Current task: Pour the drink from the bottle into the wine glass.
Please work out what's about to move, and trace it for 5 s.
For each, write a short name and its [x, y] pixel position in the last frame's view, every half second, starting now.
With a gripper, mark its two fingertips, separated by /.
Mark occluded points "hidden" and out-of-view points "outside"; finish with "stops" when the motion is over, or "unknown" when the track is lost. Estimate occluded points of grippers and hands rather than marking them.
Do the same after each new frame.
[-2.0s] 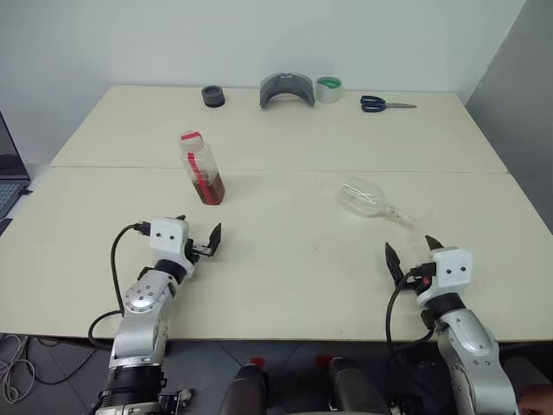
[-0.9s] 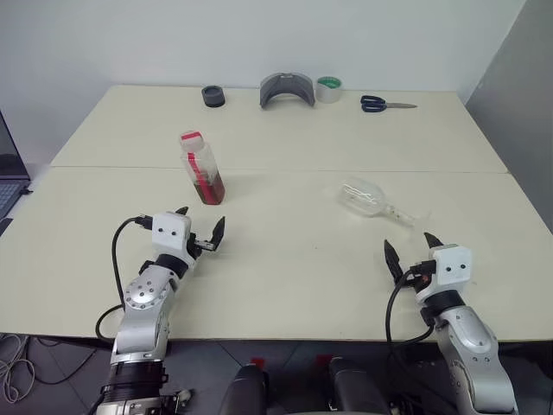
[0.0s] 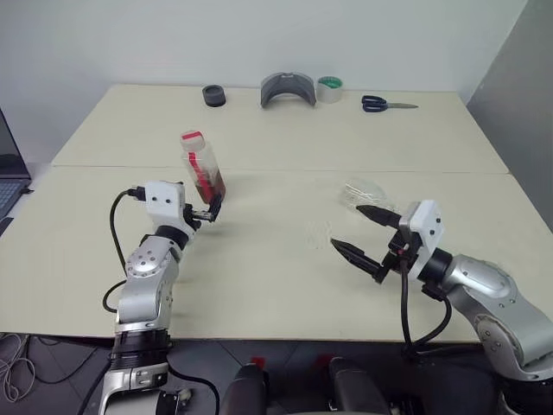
clear plastic drink bottle: [203, 171] [203, 171] [203, 171] [203, 171] [224, 175] [276, 193] [317, 218] [317, 220] [318, 220] [319, 223] [318, 217]
bottle cap with red stripe: [191, 140] [191, 140] [191, 140] [191, 140] [214, 144] [271, 163] [320, 188] [320, 190] [321, 194] [322, 195] [321, 188]
left gripper: [181, 182]/[219, 193] [183, 166]/[221, 173] [186, 156]/[223, 162] [188, 150]/[225, 154] [210, 153]/[240, 159] [273, 171]/[292, 183] [332, 202]/[336, 220] [332, 204]/[336, 222] [333, 206]/[337, 224] [334, 207]/[340, 225] [333, 201]/[338, 219]
right gripper: [330, 239]/[356, 207] [316, 233]/[339, 198] [311, 235]/[334, 197] [308, 236]/[329, 198] [310, 232]/[332, 194] [314, 219]/[338, 183] [300, 196]/[332, 164] [294, 197]/[327, 169] [302, 200]/[314, 179] [306, 206]/[321, 179] [302, 197]/[328, 171]

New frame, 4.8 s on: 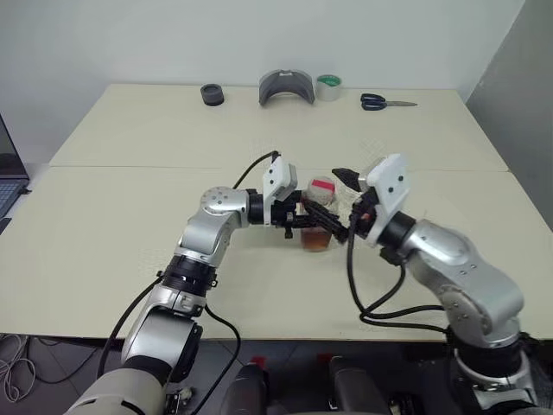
clear plastic drink bottle: [318, 218] [317, 216] [319, 217] [319, 212] [319, 206] [319, 205] [314, 205] [314, 204] [313, 204] stops
bottle cap with red stripe: [321, 188] [320, 188] [323, 189] [323, 181] [322, 174] [322, 173] [317, 174] stops
left gripper: [334, 201]/[339, 219] [332, 200]/[337, 218] [334, 201]/[340, 219] [334, 194]/[339, 212] [333, 188]/[339, 206] [334, 188]/[339, 206] [329, 187]/[334, 206] [329, 186]/[334, 205] [328, 186]/[333, 205] stops
right gripper: [302, 200]/[332, 170] [301, 194]/[323, 172] [307, 197]/[317, 175] [309, 190]/[335, 167] [307, 178]/[347, 158] [304, 170]/[338, 157] [302, 177]/[321, 160] [310, 190]/[329, 158] [308, 190]/[330, 154] [307, 193]/[331, 157] [306, 196]/[332, 160]

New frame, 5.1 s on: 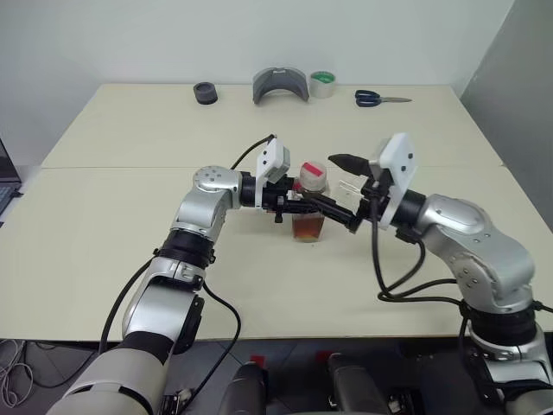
clear plastic drink bottle: [310, 207] [310, 207] [309, 207] [307, 207] [306, 207] [306, 207] [305, 207] [303, 206] [284, 202] [260, 189] [207, 167]
bottle cap with red stripe: [314, 174] [313, 174] [313, 175] [312, 175] [310, 175] [309, 176] [309, 174] [331, 164] [403, 212] [419, 238] hidden
left gripper: [325, 189]/[329, 207] [324, 189]/[329, 207] [324, 189]/[328, 207] [323, 189]/[327, 207] [321, 189]/[325, 207] [321, 189]/[325, 207] [321, 190]/[325, 208] [318, 190]/[323, 208] [297, 185]/[304, 201] [267, 170]/[278, 183] [200, 147]/[222, 155]
right gripper: [302, 194]/[327, 157] [301, 185]/[329, 152] [301, 181]/[330, 150] [304, 182]/[332, 151] [305, 182]/[333, 152] [299, 185]/[326, 155] [297, 180]/[313, 159] [318, 168]/[334, 151] [387, 211]/[410, 202] [393, 223]/[425, 208] [321, 212]/[351, 185]

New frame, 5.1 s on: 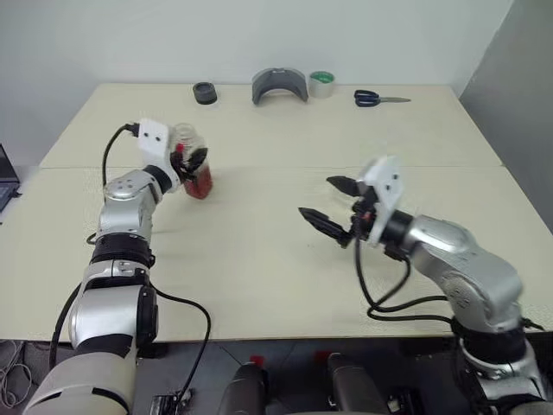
clear plastic drink bottle: [193, 162] [175, 165] [175, 165] [175, 165] [179, 164] [175, 165] [175, 165] [173, 165] [176, 164] [171, 167] [164, 169]
clear wine glass: [378, 201] [378, 201] [378, 201] [378, 201] [378, 201] [378, 201] [378, 201] [364, 191] [327, 156] [345, 184] [302, 171]
left gripper: [182, 141]/[207, 148] [161, 144]/[188, 149] [158, 161]/[198, 167] [159, 177]/[197, 188] [222, 213]/[252, 231] [276, 210]/[293, 242] [287, 212]/[302, 243] [288, 212]/[304, 243] [264, 215]/[278, 246] [267, 214]/[282, 244] [236, 202]/[257, 228]
right gripper: [299, 208]/[327, 179] [262, 210]/[288, 180] [257, 214]/[283, 182] [279, 228]/[302, 197] [349, 227]/[380, 207] [363, 223]/[395, 188] [368, 216]/[387, 188] [360, 204]/[372, 192] [325, 175]/[334, 171] [339, 201]/[348, 197] [293, 188]/[303, 185]

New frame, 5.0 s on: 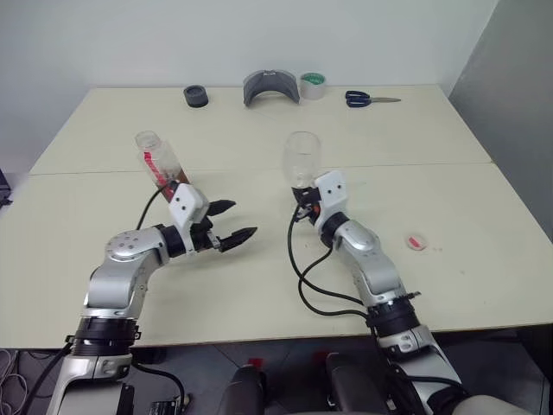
clear plastic drink bottle: [164, 169] [165, 168] [166, 168] [168, 168] [171, 166] [175, 165] [175, 165] [175, 165] [175, 165] [194, 155] [235, 122]
clear wine glass: [302, 171] [292, 174] [281, 176] [275, 177] [279, 177] [282, 177] stops
left gripper: [236, 202]/[257, 228] [227, 192]/[251, 219] [218, 182]/[245, 209] [209, 180]/[239, 204] [188, 201]/[222, 217] [164, 204]/[201, 213] [158, 183]/[195, 193] [155, 165]/[191, 176] [161, 162]/[191, 170] [176, 154]/[204, 161] [227, 116]/[252, 126]
right gripper: [293, 188]/[303, 185] [280, 194]/[297, 186] [266, 200]/[291, 186] [265, 212]/[292, 192] [282, 243]/[304, 216] [286, 266]/[303, 229] [278, 261]/[297, 222] [272, 256]/[291, 216] [272, 251]/[292, 212] [284, 230]/[308, 192] [301, 207]/[329, 174]

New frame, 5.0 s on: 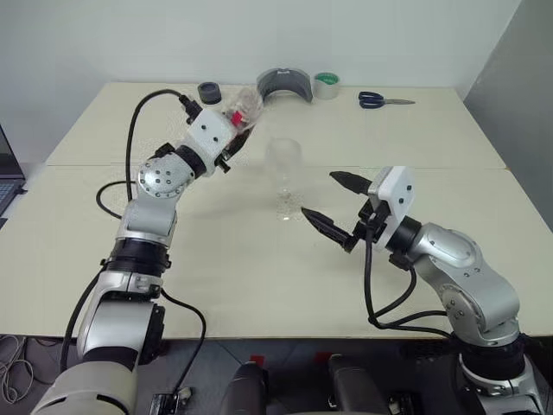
clear plastic drink bottle: [235, 122] [242, 119] [250, 116] [250, 109] [249, 97] [249, 92] [249, 90] [249, 89] [249, 91] [249, 91] [253, 99]
left gripper: [227, 116]/[252, 126] [239, 110]/[252, 126] [250, 103]/[252, 126] [251, 96]/[250, 121] [252, 82]/[249, 109] [251, 77]/[248, 105] [251, 75]/[248, 103] [252, 73]/[248, 102] [252, 75]/[249, 104] [251, 75]/[249, 104] [254, 81]/[251, 110]
right gripper: [301, 207]/[329, 174] [306, 202]/[335, 169] [312, 196]/[342, 164] [312, 196]/[342, 165] [311, 202]/[340, 172] [304, 203]/[333, 173] [295, 203]/[325, 173] [294, 204]/[324, 175] stops

